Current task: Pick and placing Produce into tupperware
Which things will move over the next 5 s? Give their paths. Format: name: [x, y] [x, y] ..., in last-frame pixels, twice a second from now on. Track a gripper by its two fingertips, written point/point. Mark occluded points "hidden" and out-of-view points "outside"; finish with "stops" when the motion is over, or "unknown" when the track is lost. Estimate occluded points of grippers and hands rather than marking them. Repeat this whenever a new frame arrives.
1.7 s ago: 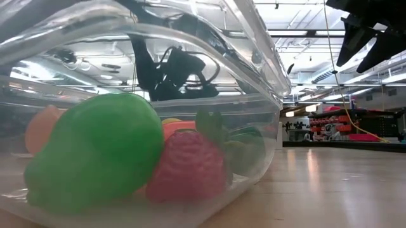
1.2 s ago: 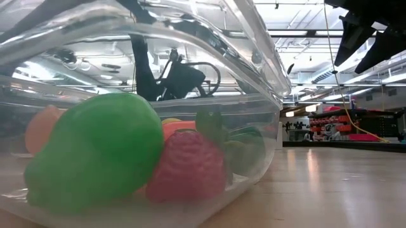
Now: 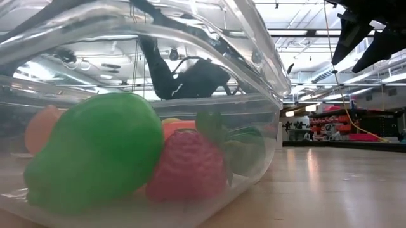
yellow toy lemon: hidden hidden hidden hidden hidden hidden hidden [219, 15] hidden hidden [174, 33]
robot's left gripper: [226, 148]/[250, 144] [240, 135]/[263, 135] [242, 147]/[265, 144] [243, 152]/[262, 149] [245, 154]/[256, 152] [244, 132]/[255, 127] [237, 92]/[246, 84] [232, 46]/[240, 30] outside outside [193, 66]/[192, 50]

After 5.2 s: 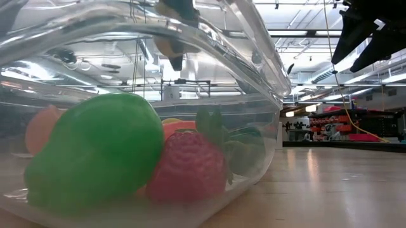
yellow toy lemon: [174, 33] [154, 37] [126, 95] [154, 95] [139, 124] [130, 136] hidden hidden hidden hidden hidden
green toy pear: [96, 153] [96, 153] [96, 153] [91, 154] [74, 153] [69, 153] stops
orange toy peach: [51, 133] [51, 133] [48, 133] [44, 133] [15, 133] [3, 131] stops
red-orange toy pepper: [173, 148] [173, 148] [173, 148] [174, 148] [183, 148] stops
robot's left gripper: [190, 75]/[191, 61] [167, 78]/[166, 61] [144, 132]/[137, 126] [171, 130]/[171, 126] [178, 128]/[182, 124] [207, 10]/outside outside outside outside outside outside
robot's right gripper: [334, 64]/[348, 71] [333, 63]/[348, 70] [332, 62]/[346, 70] [328, 59]/[342, 69] [328, 59]/[342, 69] [321, 52]/[334, 63] [334, 28]/[344, 42] outside/[334, 11] [308, 11]/[304, 24] [327, 10]/[324, 17] [326, 24]/[326, 26]

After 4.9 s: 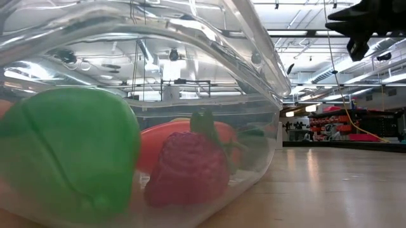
robot's left gripper: outside outside outside outside outside outside outside [206, 11]/outside [162, 24]/[162, 17] [143, 38]/[142, 31] [140, 45]/[139, 39]
robot's right gripper: [329, 20]/[327, 24] [319, 35]/[319, 36] [319, 37]/[319, 37] [319, 58]/[319, 58] stops

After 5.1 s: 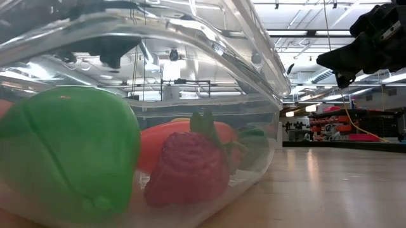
robot's left gripper: [140, 41]/[138, 36] [128, 20]/[126, 15] [112, 4]/outside [109, 10]/[107, 6] [106, 9]/[104, 6] [111, 29]/[110, 28] [110, 61]/[109, 60] [108, 67]/[105, 65] [109, 59]/[106, 55] stops

